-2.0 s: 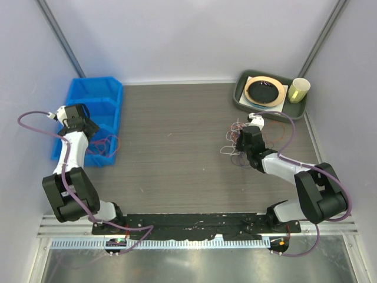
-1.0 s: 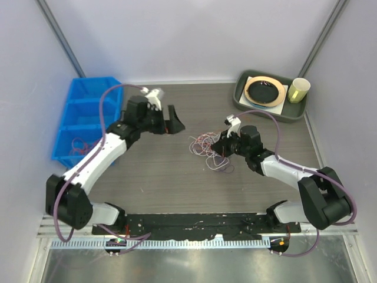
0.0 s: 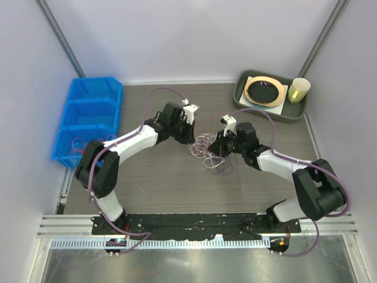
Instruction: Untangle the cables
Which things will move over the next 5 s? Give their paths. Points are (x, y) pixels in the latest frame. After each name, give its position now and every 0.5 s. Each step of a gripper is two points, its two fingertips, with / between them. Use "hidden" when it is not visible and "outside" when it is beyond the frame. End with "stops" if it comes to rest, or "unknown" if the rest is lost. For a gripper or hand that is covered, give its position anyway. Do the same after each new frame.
red cable: (210, 138) (200, 122) (157, 113) (114, 105) (88, 97) (84, 106) (73, 118) (81, 132) (86, 140) (86, 143) (86, 144)
white cable: (205, 146) (215, 135) (228, 133) (239, 133) stops
white cable: (210, 152) (222, 139) (232, 138) (241, 139) stops
purple cable: (219, 159) (235, 153) (243, 155) (250, 156) stops
robot's left gripper: (194, 141)/(194, 141) (151, 120)/(151, 120) (99, 105)/(99, 105) (85, 85)/(86, 85) (52, 62)/(52, 61) (38, 46)/(39, 46) (24, 45)/(25, 45) (53, 98)/(53, 98) (71, 125)/(71, 125) (82, 149)/(82, 149) (85, 154)/(90, 149)
robot's right gripper: (209, 149)/(209, 148) (235, 142)/(236, 142) (254, 145)/(255, 146) (251, 144)/(253, 145) (243, 142)/(256, 144) (241, 141)/(255, 144) (239, 142)/(252, 144) stops

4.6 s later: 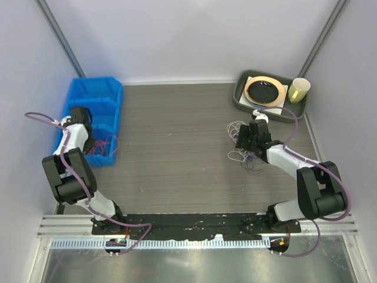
white cable: (239, 133) (239, 133) (237, 133) (230, 133) (215, 136) (211, 140) (210, 140) (208, 133) (200, 133) stops
white cable: (240, 141) (240, 141) (238, 141) (229, 142) (217, 143) (214, 148) (215, 147) (221, 143) (221, 145) stops
purple cable: (251, 158) (251, 158) (249, 157) (238, 152) (218, 147) (215, 154) (215, 155) (221, 151) (216, 150) (212, 149) (211, 150)
robot's left gripper: (86, 152)/(86, 152) (84, 152)/(90, 146) (75, 144)/(88, 125) (106, 122)/(119, 107) (180, 134)/(194, 135) (191, 129)/(205, 138) (209, 133)/(209, 134) (179, 118)/(179, 118) (156, 111)/(157, 111) (176, 112)/(177, 112) (184, 113)/(184, 113)
robot's right gripper: (238, 143)/(251, 145) (238, 143)/(251, 145) (237, 143)/(249, 145) (235, 141)/(235, 141) (217, 127)/(218, 127) (214, 135)/(214, 135) (215, 137)/(215, 137) (240, 138)/(241, 138) (242, 140)/(254, 141) (212, 143)/(220, 131) (191, 144)/(198, 130)

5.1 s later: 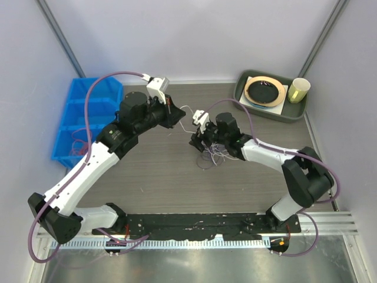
white cable: (199, 132) (194, 113) (198, 110) (194, 110) (162, 111) (121, 102) (103, 102) (94, 111) (94, 119) (98, 121) (99, 121)
white cable: (221, 147) (219, 145) (217, 148) (215, 150) stops
robot's left gripper: (185, 112)/(185, 112) (168, 105)/(168, 105) (181, 100)/(181, 100) (174, 109)/(174, 109) (146, 83)/(146, 83) (93, 62)/(93, 61) (75, 65)/(75, 65) (64, 77)/(64, 77) (75, 100)/(75, 100) (77, 126)/(87, 116) (71, 120)/(87, 105)
robot's right gripper: (190, 142)/(197, 130) (197, 115)/(198, 114) (201, 84)/(201, 84) (203, 114)/(212, 109) (200, 132)/(213, 119) (200, 130)/(215, 119) (203, 130)/(219, 120) (203, 129)/(220, 119) (207, 126)/(225, 117) (233, 115)/(251, 113) (228, 118)/(245, 117)

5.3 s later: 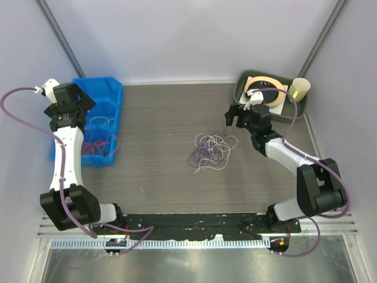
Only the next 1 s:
robot's left gripper: (69, 119)/(86, 103) (77, 132)/(92, 115) (81, 137)/(96, 119)
robot's right gripper: (226, 114)/(243, 113) (225, 112)/(241, 114) (238, 110)/(255, 116)

